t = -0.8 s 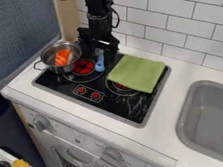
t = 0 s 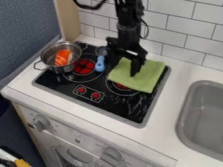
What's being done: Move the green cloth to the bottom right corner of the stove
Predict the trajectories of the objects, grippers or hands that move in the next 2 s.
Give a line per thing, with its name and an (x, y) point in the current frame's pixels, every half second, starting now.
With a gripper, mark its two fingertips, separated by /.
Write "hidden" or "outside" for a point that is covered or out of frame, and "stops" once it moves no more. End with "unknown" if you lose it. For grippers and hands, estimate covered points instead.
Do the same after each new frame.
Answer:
green cloth: (137, 73) (140, 72) (137, 78) (126, 99) (119, 111)
black robot gripper: (111, 66)/(132, 76) (123, 69)/(143, 78) (122, 75)/(141, 85) (109, 96)/(128, 109) (101, 109)/(121, 123)

